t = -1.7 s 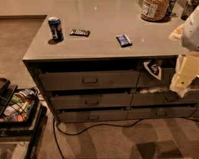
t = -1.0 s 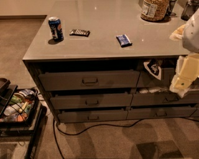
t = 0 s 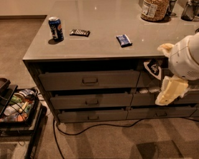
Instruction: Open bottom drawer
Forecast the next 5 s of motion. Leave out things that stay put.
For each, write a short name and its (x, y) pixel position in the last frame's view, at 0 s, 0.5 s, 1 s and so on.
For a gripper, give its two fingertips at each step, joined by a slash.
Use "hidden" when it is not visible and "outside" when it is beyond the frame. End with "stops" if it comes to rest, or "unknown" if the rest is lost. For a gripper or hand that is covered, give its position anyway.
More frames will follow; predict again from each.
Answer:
robot gripper with yellow fingers: (159, 48)/(158, 103) (159, 49)/(158, 103) (151, 53)/(147, 104) (138, 59)/(132, 104) (131, 62)/(124, 104) (127, 68)/(120, 107) (123, 82)/(116, 118) (120, 95)/(112, 127) (115, 102)/(108, 133) (111, 109)/(105, 139) (107, 115)/(102, 143)

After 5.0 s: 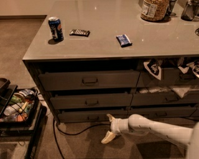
robot gripper with yellow fingers: (107, 115)/(102, 143) (105, 119)/(101, 145) (104, 120)/(101, 146) (103, 118)/(101, 144) (102, 115)/(102, 139) (102, 114)/(102, 138) (101, 113)/(102, 137) (102, 111)/(103, 135) (102, 111)/(103, 134) (104, 111)/(104, 134) (104, 109)/(104, 132)

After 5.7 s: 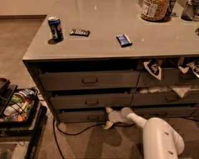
robot gripper with yellow fingers: (106, 107)/(105, 129) (106, 108)/(105, 128) (106, 108)/(104, 127) (104, 108)/(103, 123) (103, 109)/(102, 117) (103, 109)/(102, 117) (103, 109)/(102, 117) (103, 110)/(103, 118) (103, 111)/(103, 118) (103, 113)/(103, 119) (103, 113)/(103, 120)

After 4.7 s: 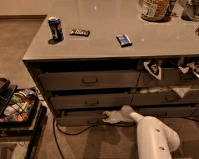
grey bottom drawer: (92, 118) (92, 118) (92, 119) (92, 120) (92, 121) stops
robot gripper with yellow fingers: (103, 113)/(103, 120) (103, 114)/(103, 121) (104, 116)/(103, 123) (104, 118)/(104, 124) (104, 121)/(104, 126) (104, 124)/(104, 127) (106, 127)/(106, 128) (105, 128)/(105, 136) (104, 130)/(104, 143) (105, 126)/(105, 144) (106, 122)/(106, 145)

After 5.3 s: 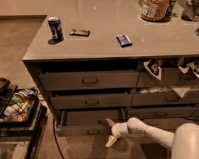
robot gripper with yellow fingers: (106, 119)/(106, 146) (105, 114)/(105, 141) (106, 111)/(105, 137) (104, 116)/(104, 131) (103, 121)/(103, 125) (103, 122)/(103, 124) (104, 121)/(104, 123) (104, 119)/(104, 121) (104, 117)/(104, 119) (104, 118)/(104, 120) (104, 119)/(104, 121)

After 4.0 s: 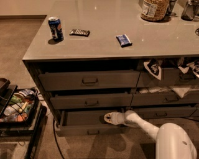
grey bottom drawer: (92, 123) (92, 123) (92, 123) (92, 123) (93, 125) (93, 127) (93, 129) (93, 130) (93, 133) (93, 135) (93, 135)
robot gripper with yellow fingers: (104, 117)/(104, 119) (104, 118)/(104, 120) (104, 119)/(104, 121) (104, 121)/(104, 123) (104, 124)/(104, 126) (104, 127)/(104, 129) (104, 130)/(104, 131) (105, 133)/(105, 135) (105, 138)/(106, 140) (105, 141)/(106, 143) (105, 141)/(106, 143)

